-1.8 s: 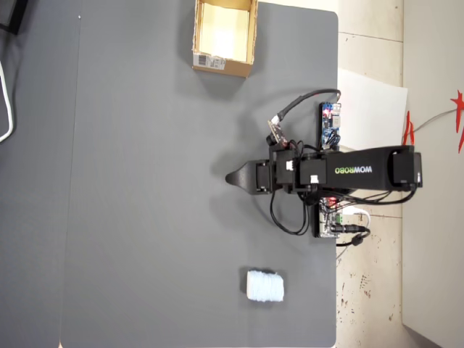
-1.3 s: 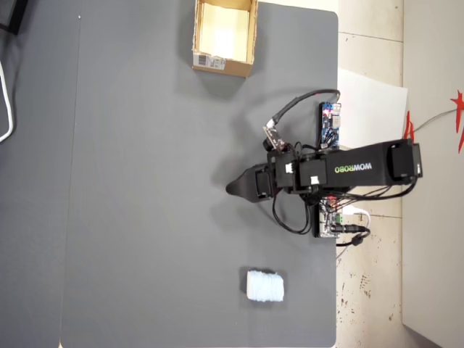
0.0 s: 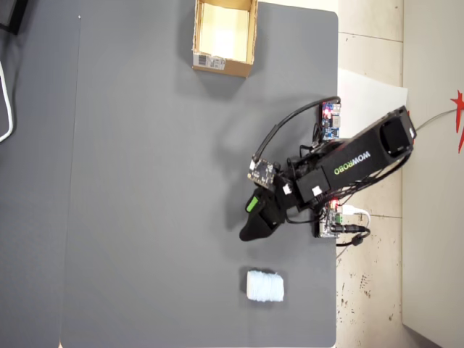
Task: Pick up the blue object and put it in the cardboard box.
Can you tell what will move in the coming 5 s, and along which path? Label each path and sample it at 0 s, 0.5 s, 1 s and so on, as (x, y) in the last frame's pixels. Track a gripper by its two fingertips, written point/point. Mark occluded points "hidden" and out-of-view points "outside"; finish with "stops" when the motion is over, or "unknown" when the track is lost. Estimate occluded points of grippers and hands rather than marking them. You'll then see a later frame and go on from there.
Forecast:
light blue yarn spool: (265, 286) (265, 286) (265, 286) (265, 286) hidden hidden hidden hidden (254, 243) (239, 205) (228, 154)
gripper: (241, 238)/(246, 211) (259, 252)/(262, 221) (269, 274)/(267, 239) (271, 296)/(267, 258) (268, 311)/(264, 270) (265, 307)/(263, 274) (261, 291)/(261, 265) (255, 271)/(258, 250) (249, 252)/(255, 234) (233, 209)/(241, 203) (223, 151)/(231, 155)

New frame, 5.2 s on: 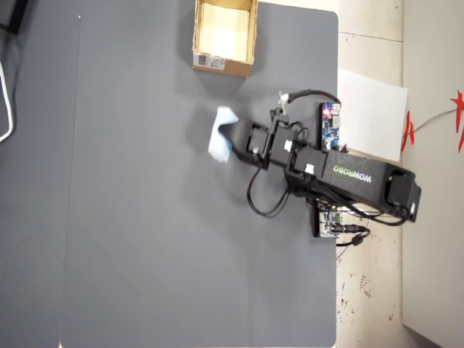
light blue yarn spool: (223, 134) (234, 80) (229, 36) (218, 35) stops
gripper: (218, 128)/(227, 136) (232, 69)/(234, 87) (229, 23)/(229, 46) (228, 4)/(228, 36) (210, 29)/(216, 56) (200, 112)/(206, 122) (210, 163)/(214, 164) (222, 173)/(225, 173) stops

